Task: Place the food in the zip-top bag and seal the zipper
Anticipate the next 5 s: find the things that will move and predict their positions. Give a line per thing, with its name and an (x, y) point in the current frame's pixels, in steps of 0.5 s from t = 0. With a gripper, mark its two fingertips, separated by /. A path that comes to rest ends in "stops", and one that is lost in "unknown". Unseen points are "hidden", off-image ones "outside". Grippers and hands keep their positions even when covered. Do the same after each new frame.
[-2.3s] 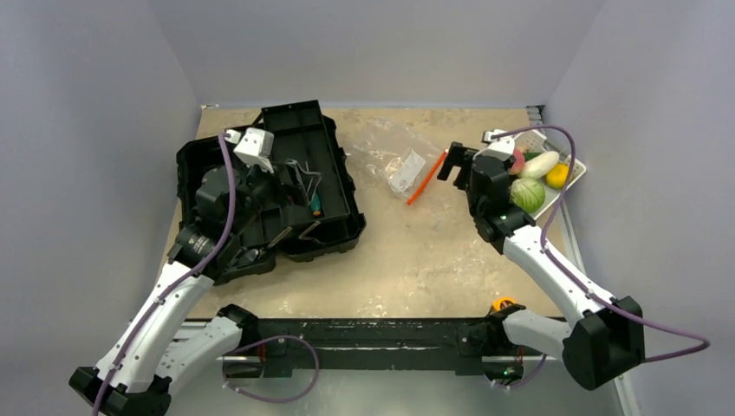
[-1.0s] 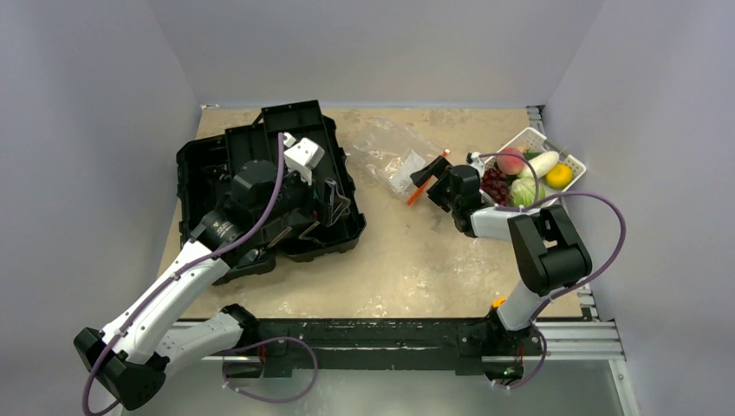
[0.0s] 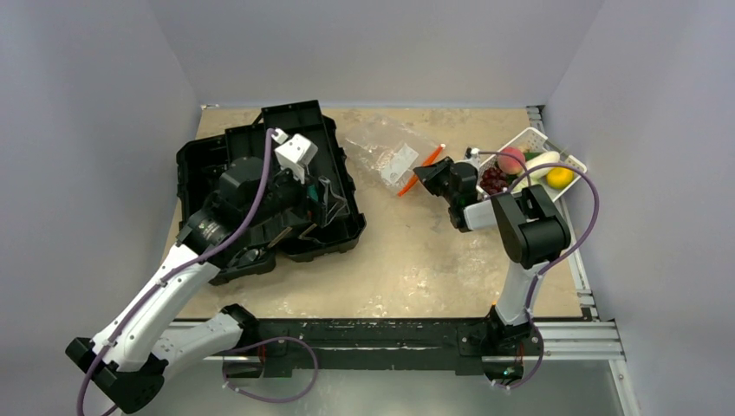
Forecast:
clear zip-top bag with orange zipper: (390, 153) (404, 167) (419, 187) (418, 207) (399, 225) (379, 228) (375, 227) (376, 224) stops
robot's left gripper: (315, 181)/(344, 200) (307, 203)/(334, 218) (331, 193)/(360, 208) (362, 175)/(391, 192) (364, 193)/(386, 205) (362, 195)/(382, 200) (372, 205)/(382, 209) (376, 208)/(376, 208) stops
robot's right gripper: (415, 169)/(416, 170) (416, 167)/(416, 167) (443, 178)/(443, 178) (437, 204)/(437, 204) (404, 231)/(404, 231) (382, 235)/(382, 235) (377, 229)/(377, 229) (370, 231)/(386, 222) (382, 211)/(409, 206) (415, 215)/(415, 215) (417, 209)/(418, 209)

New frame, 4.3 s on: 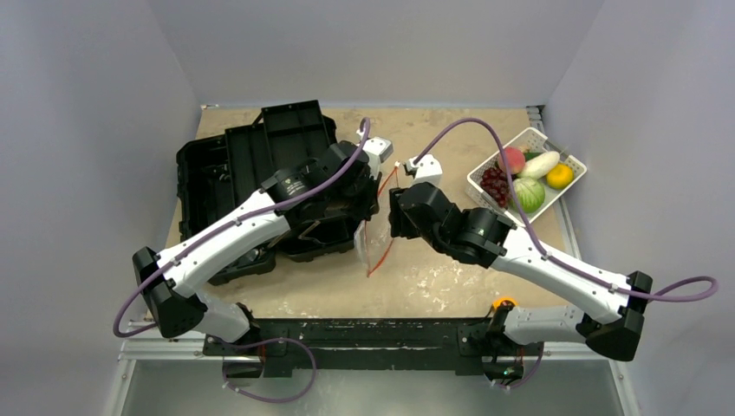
robot's right gripper: (392, 216)/(408, 213) (429, 209)/(429, 209) (399, 214)/(414, 211) (396, 181)/(424, 174) (438, 150)/(475, 153) (477, 144)/(508, 160) (501, 150)/(526, 172) (515, 151)/(539, 174) (513, 166)/(536, 189) (534, 145)/(550, 169) (535, 158)/(547, 176)

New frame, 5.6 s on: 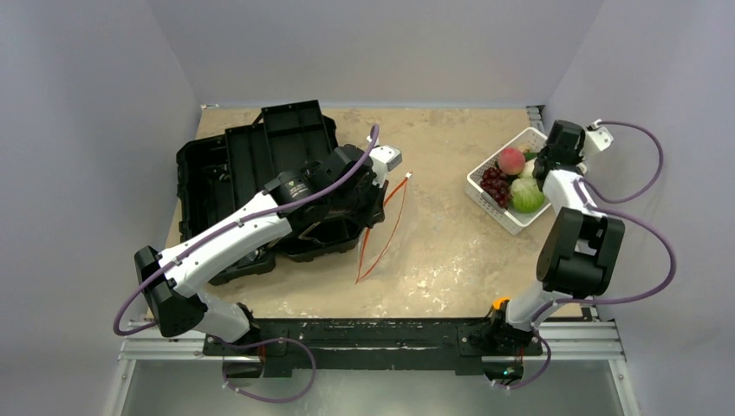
white radish with green leaves: (539, 164) (539, 164) (539, 164) (541, 159) (514, 152) (473, 153) (442, 155) (420, 164) (394, 184) (393, 192) (390, 209)
robot's right gripper: (554, 157)/(556, 159) (537, 159)/(548, 174) (535, 160)/(545, 173) (564, 142)/(574, 158) (530, 139)/(541, 153) (439, 141)/(453, 144) (446, 148)/(460, 143) (389, 166)/(403, 168) (398, 171)/(419, 176) (381, 193)/(402, 192) (383, 202)/(404, 201)

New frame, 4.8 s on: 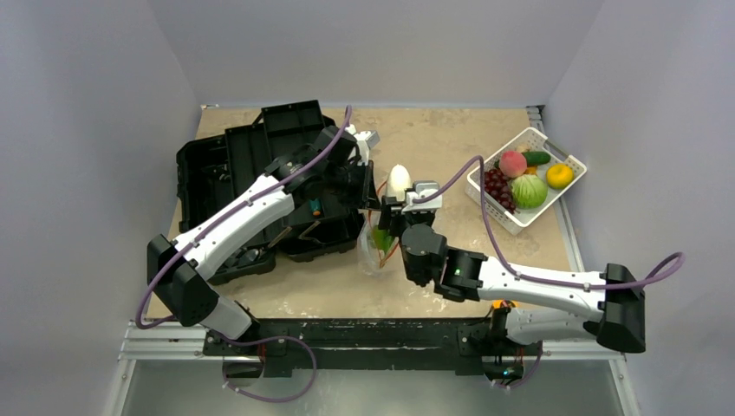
white radish with green leaves: (393, 202) (385, 219) (384, 223) (385, 230) (385, 237) (387, 239) (387, 239) stops
pink peach: (513, 164) (513, 164) (513, 164) (513, 164) (513, 164) hidden hidden hidden hidden hidden (458, 155)
robot's left gripper: (380, 207)/(380, 207) (379, 207)/(379, 207) (380, 207)/(380, 207) (382, 202)/(382, 202) (385, 209)/(385, 209) (386, 211)/(386, 211) (388, 212)/(388, 212) (391, 215)/(391, 215) stops
robot's right gripper: (387, 197)/(408, 196) (378, 218)/(398, 216) (365, 223)/(395, 219) (375, 205)/(410, 200) (388, 169)/(423, 168) (482, 128)/(512, 144) (499, 159)/(521, 178) (503, 150)/(523, 167) (505, 154)/(522, 169) (512, 151)/(524, 162) (475, 149)/(491, 156)

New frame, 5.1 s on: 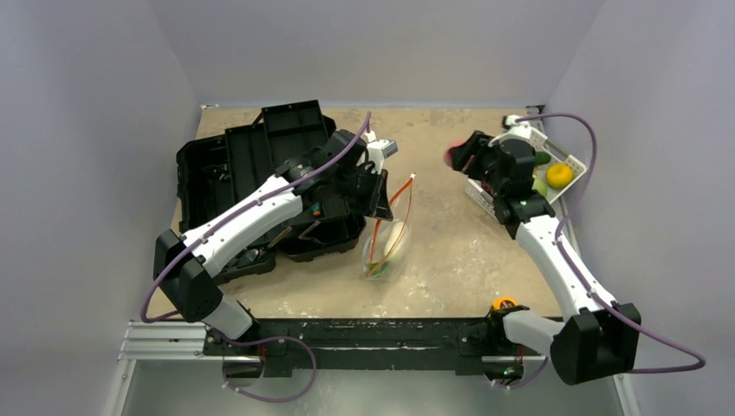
pink peach: (458, 155) (424, 169) (399, 196) (400, 221) (392, 226) (376, 245) (373, 254) stops
robot's right gripper: (456, 151)/(472, 155) (424, 171)/(437, 167) (402, 202)/(413, 191) (398, 228)/(410, 220) (393, 221)/(414, 209) (396, 214)/(419, 202) (416, 158)/(452, 148) (486, 130)/(520, 146) (499, 132)/(519, 159) (525, 143)/(535, 168) (529, 131)/(536, 154)

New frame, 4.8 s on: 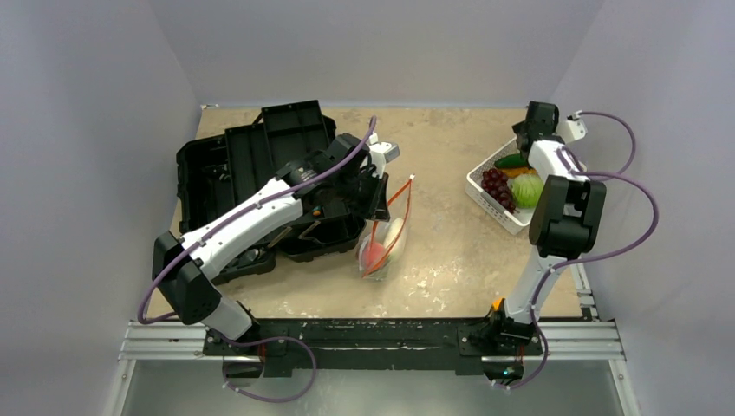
dark green cucumber: (524, 160) (524, 160) (524, 160) (527, 151) (497, 164) (439, 183) (417, 190) (401, 188) (399, 192) (400, 211) (385, 236)
robot's right gripper: (524, 134)/(533, 157) (528, 146)/(533, 165) (527, 154)/(530, 168) (535, 152)/(538, 163) (507, 141)/(515, 152) (430, 175)/(440, 177) (419, 169)/(428, 169) (388, 185)/(396, 181) (390, 185)/(400, 179) (391, 207)/(399, 203) (387, 214)/(400, 211)

